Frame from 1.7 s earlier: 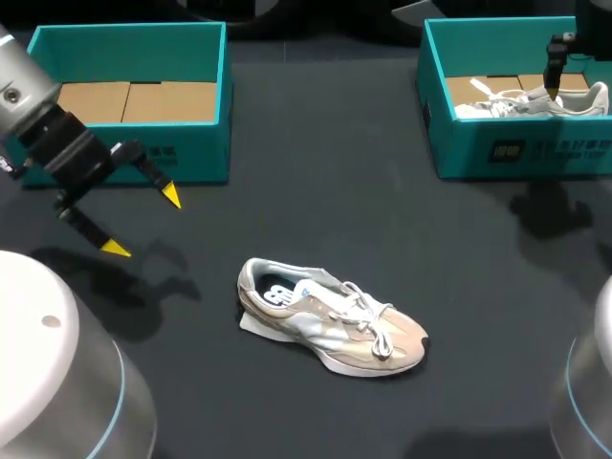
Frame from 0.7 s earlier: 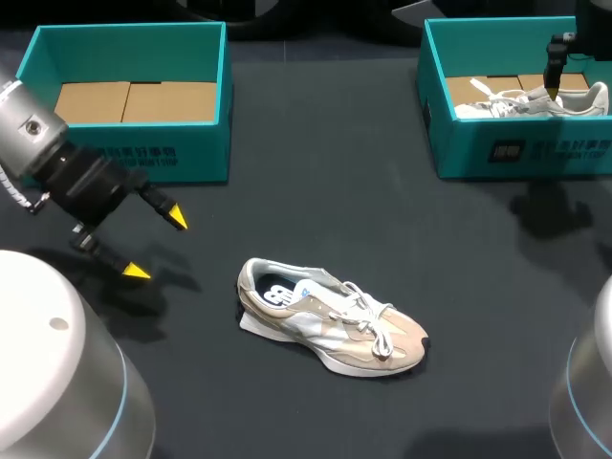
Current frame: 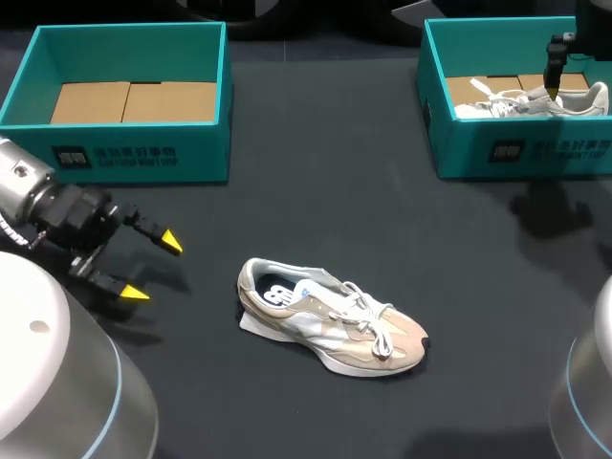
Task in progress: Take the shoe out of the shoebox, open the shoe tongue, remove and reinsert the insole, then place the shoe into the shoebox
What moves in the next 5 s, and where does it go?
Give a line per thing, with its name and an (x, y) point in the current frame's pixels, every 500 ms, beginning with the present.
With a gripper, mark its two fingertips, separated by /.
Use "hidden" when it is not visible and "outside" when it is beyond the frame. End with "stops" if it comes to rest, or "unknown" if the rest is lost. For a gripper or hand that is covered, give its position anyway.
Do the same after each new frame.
robot's left gripper: (177, 257)/(149, 299) (163, 266)/(147, 309) (165, 271)/(156, 314) (179, 275)/(170, 319) (196, 269)/(185, 312) (219, 270)/(205, 313) (237, 274)/(221, 315) (253, 271)/(236, 313) (265, 275)/(246, 315) (277, 281)/(257, 320) (286, 288)/(263, 327)

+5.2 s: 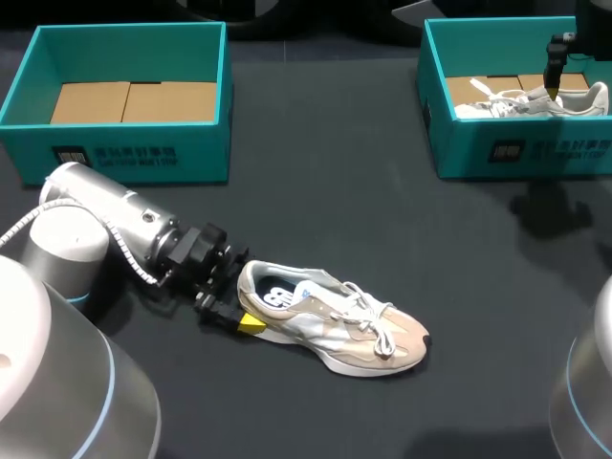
beige and white sneaker: (333, 320) (344, 312) (348, 297) stops
black insole with white logo: (330, 321) (341, 314) (346, 299) stops
robot's left gripper: (286, 290)/(265, 326) (294, 287)/(280, 325) (294, 281)/(288, 319) stops
robot's right gripper: (553, 99)/(610, 97) (553, 99)/(610, 97) (553, 99)/(610, 97) (553, 99)/(610, 97) (553, 99)/(610, 97) (553, 99)/(609, 98) (496, 142)/(553, 145) (450, 189)/(510, 190) (422, 202)/(482, 207) (353, 221)/(413, 225) (321, 227)/(379, 227)

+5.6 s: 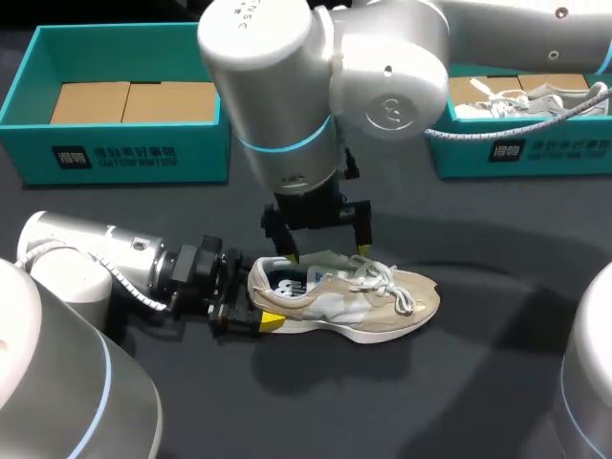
robot's right gripper: (298, 261)/(355, 254) (290, 281)/(344, 270) (299, 286)/(350, 271) (315, 287)/(363, 267) (323, 281)/(371, 261) (340, 277)/(371, 267) (336, 279)/(363, 273) (341, 270)/(351, 268) (370, 271)/(372, 270) (398, 273)/(401, 273) (408, 276)/(410, 276)

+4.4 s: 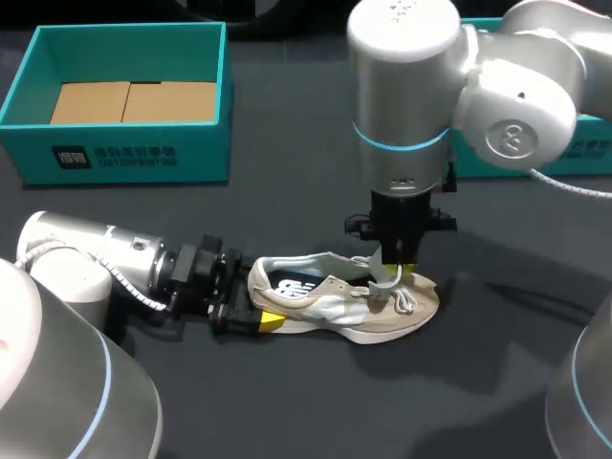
robot's right gripper: (394, 273)/(397, 273) (405, 274)/(407, 274) (415, 286)/(418, 286) (413, 284)/(456, 284) (408, 258)/(469, 253) (385, 227)/(435, 210) (340, 221)/(345, 217) (333, 225)/(333, 225) (307, 259)/(307, 258) (299, 260)/(299, 260) (288, 279)/(288, 279)

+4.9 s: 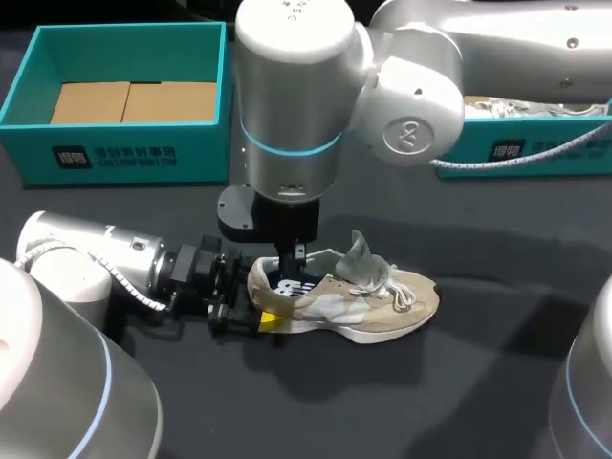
robot's right gripper: (288, 279)/(288, 279) (286, 280)/(286, 280) (290, 287)/(290, 287) (316, 287)/(316, 286) (334, 287)/(334, 282) (331, 301)/(333, 283) (327, 316)/(331, 297) (328, 314)/(335, 288) (325, 315)/(329, 298) (325, 319)/(329, 303) (332, 297)/(332, 295)

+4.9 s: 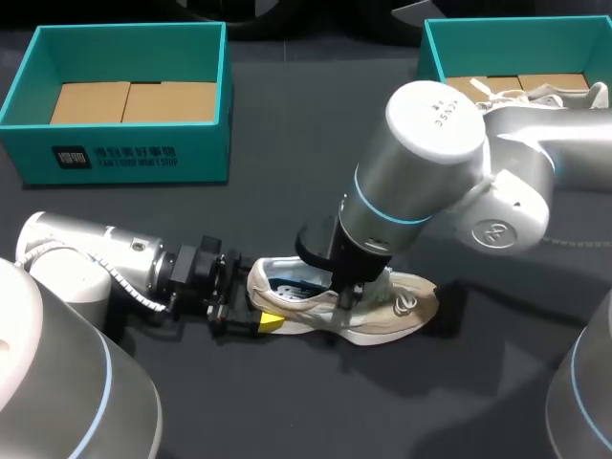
black insole with white logo: (341, 300) (339, 293) (331, 285) (317, 279) (303, 273) (297, 271) (297, 271) (297, 271) (297, 271) (287, 262) (274, 251)
robot's right gripper: (331, 301)/(332, 299) (336, 287)/(336, 285) (321, 273)/(320, 270) (290, 273)/(289, 271) (290, 273)/(284, 253) (295, 266)/(292, 245) (284, 275)/(283, 244) (280, 281)/(280, 259) (274, 274)/(273, 261) (265, 270)/(265, 268) (245, 252)/(244, 250)

